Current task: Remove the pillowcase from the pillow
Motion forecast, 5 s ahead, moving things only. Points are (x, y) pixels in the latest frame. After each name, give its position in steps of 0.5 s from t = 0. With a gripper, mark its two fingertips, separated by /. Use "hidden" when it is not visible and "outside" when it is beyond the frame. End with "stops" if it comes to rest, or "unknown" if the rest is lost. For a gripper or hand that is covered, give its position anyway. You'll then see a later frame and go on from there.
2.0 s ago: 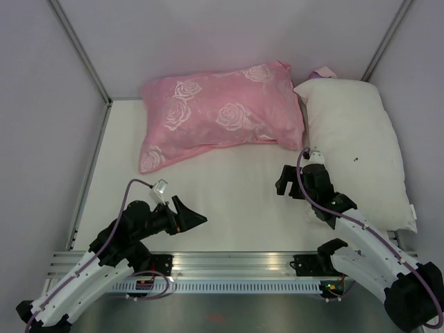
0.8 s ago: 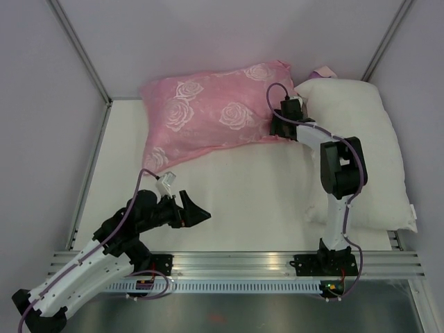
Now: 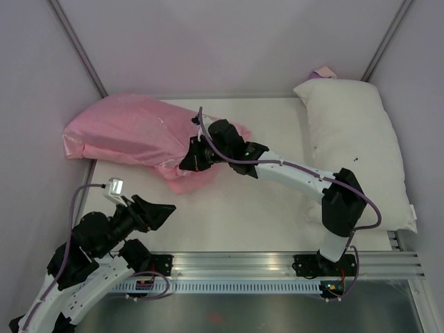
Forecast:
pink rose-patterned pillowcase: (149, 139) (158, 158) (170, 165) (186, 157) (236, 113) (245, 100) (227, 103) (174, 135) (172, 144) stops
robot's left gripper: (163, 205)/(175, 205) (152, 208)/(166, 204) (155, 197)/(171, 189) (170, 163)/(194, 159) (201, 102)/(227, 100) (180, 114)/(207, 112) (206, 137)/(228, 140) (189, 140)/(213, 142) (168, 162)/(194, 162) (160, 171)/(183, 169) (173, 194)/(193, 189)
robot's right gripper: (182, 165)/(182, 165) (205, 174)/(205, 174) (201, 193)/(201, 193) (198, 194)/(198, 194) (257, 120)/(257, 120) (288, 103)/(288, 103) (278, 99)/(278, 99) (228, 147)/(234, 150) (252, 156)/(271, 159) (219, 175)/(236, 176) (240, 139)/(260, 141)

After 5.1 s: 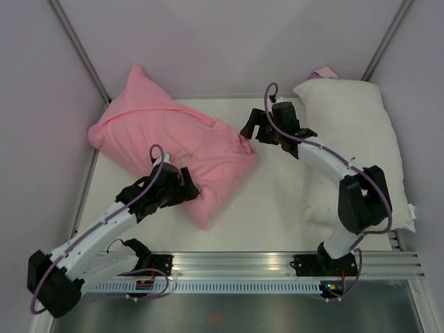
pink rose-patterned pillowcase: (172, 144) (173, 140) (227, 139) (221, 144) (224, 140) (226, 138) (223, 145) (221, 145) (219, 147) (222, 147) (233, 141)
robot's left gripper: (176, 198)/(197, 192) (177, 193)/(200, 191) (176, 160)/(200, 162) (164, 178)/(187, 174) (185, 200)/(207, 197) (164, 165)/(189, 160) (195, 214)/(217, 214) (212, 222)/(230, 217) (216, 228)/(216, 228) (213, 231)/(213, 231) (212, 224)/(212, 224)
robot's right gripper: (240, 134)/(259, 138) (221, 178)/(237, 178) (217, 230)/(234, 223) (246, 165)/(269, 165) (230, 194)/(250, 193) (205, 229)/(224, 221) (241, 161)/(263, 161) (239, 162)/(259, 162) (222, 161)/(242, 157) (203, 174)/(220, 169) (250, 162)/(250, 162)

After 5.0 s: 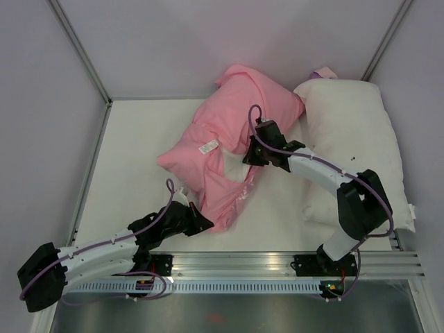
pink rose-patterned pillowcase: (232, 141) (235, 142) (228, 146) (228, 146) (229, 146) (233, 147) (242, 148) (243, 151) (248, 152) (253, 155) (253, 156)
white inner pillow with tag: (232, 142) (235, 143) (228, 147) (228, 147) (228, 147) (232, 147) (241, 149) (242, 151) (246, 152) (251, 155) (250, 157)
robot's left gripper: (212, 224)/(212, 224) (211, 228)/(211, 228) (210, 230)/(210, 230) (209, 231)/(209, 231) (208, 232)/(208, 232) (206, 226)/(208, 226) (195, 183)/(219, 178) (189, 183)/(212, 177) (199, 187)/(199, 187) (201, 194)/(201, 194) (200, 202)/(200, 202)
robot's right gripper: (246, 161)/(246, 161) (252, 168)/(264, 167) (204, 177)/(223, 167) (203, 173)/(225, 166) (207, 173)/(216, 170) (222, 173)/(222, 173) (228, 178)/(228, 178) (233, 180)/(233, 180) (240, 179)/(240, 179) (264, 169)/(264, 169) (264, 172)/(264, 172)

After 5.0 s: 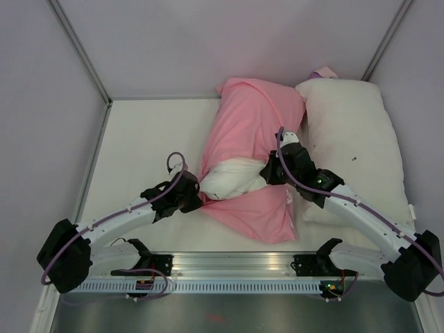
pink rose-patterned pillowcase: (253, 156) (240, 154) (231, 149) (236, 133) (234, 134) (233, 122) (237, 128) (237, 127) (237, 128) (236, 133) (235, 134)
white inner pillow with tag: (250, 157) (238, 155) (229, 147) (230, 131) (229, 131) (226, 116) (230, 124) stops
bare cream pillow: (354, 155) (357, 157) (362, 161) stops
robot's left gripper: (201, 202)/(201, 202) (195, 176)/(195, 176) (168, 171)/(183, 162) (185, 203)/(202, 195) (205, 205)/(205, 205) (203, 231)/(203, 231) (201, 198)/(217, 191) (205, 196)/(223, 189) (210, 197)/(210, 197) (208, 207)/(208, 207) (210, 209)/(210, 209)
robot's right gripper: (262, 173)/(262, 173) (217, 185)/(217, 185) (197, 173)/(197, 173) (201, 135)/(201, 135) (203, 139)/(203, 139) (207, 106)/(207, 106) (210, 125)/(210, 125) (213, 121)/(213, 121) (214, 124)/(214, 124) (217, 111)/(217, 111) (215, 101)/(215, 101)

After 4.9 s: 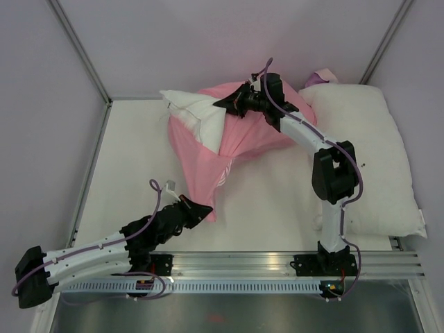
pink rose-patterned pillowcase: (234, 134) (236, 132) (240, 133) (244, 144) (244, 148) (243, 151) (243, 152) (243, 148) stops
white inner pillow with tag: (229, 123) (228, 119) (234, 120) (237, 139) (238, 146) (238, 149) (237, 149) (234, 143) stops
robot's left gripper: (211, 210)/(211, 210) (209, 207)/(209, 207) (213, 214)/(213, 214) (210, 208)/(225, 204) (213, 208)/(234, 205) (227, 196)/(248, 193) (237, 191)/(237, 191) (216, 176)/(216, 176) (219, 179)/(219, 179) (221, 178)/(221, 178) (218, 174)/(218, 174)
robot's right gripper: (217, 104)/(217, 104) (218, 92)/(218, 92) (226, 102)/(226, 102) (220, 132)/(220, 132) (222, 143)/(222, 143) (219, 150)/(219, 150) (223, 152)/(224, 152) (246, 165)/(266, 161) (240, 186)/(250, 184) (234, 186)/(242, 185) (237, 192)/(241, 192)

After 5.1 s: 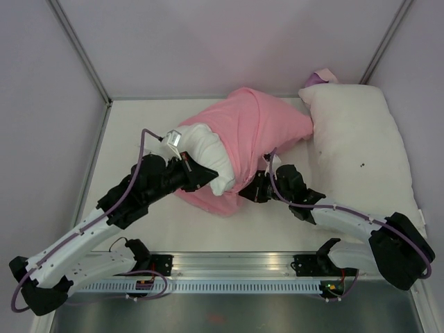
pink rose-patterned pillowcase: (243, 144) (239, 152) (237, 154) (237, 153) (235, 146) (249, 136) (260, 141) (260, 141) (259, 143) (254, 151) (251, 154)
white inner pillow with tag: (232, 142) (227, 149) (225, 154) (224, 154) (222, 155) (249, 154) (262, 157) (262, 157) (261, 158) (256, 163) (252, 167)
robot's left gripper: (216, 173)/(216, 173) (211, 174)/(211, 174) (213, 195)/(213, 195) (209, 196)/(209, 196) (179, 198)/(179, 198) (137, 203)/(137, 203) (183, 203)/(199, 199) (212, 193)/(229, 187) (236, 194)/(236, 194) (229, 199)/(229, 199) (223, 202)/(223, 202)
robot's right gripper: (239, 193)/(240, 193) (237, 181)/(250, 176) (224, 172)/(239, 163) (230, 174)/(237, 171) (246, 161)/(246, 161) (287, 149)/(287, 149) (297, 153)/(298, 154) (293, 161)/(295, 161) (285, 163)/(307, 165) (235, 167)/(257, 152) (232, 172)/(251, 154)

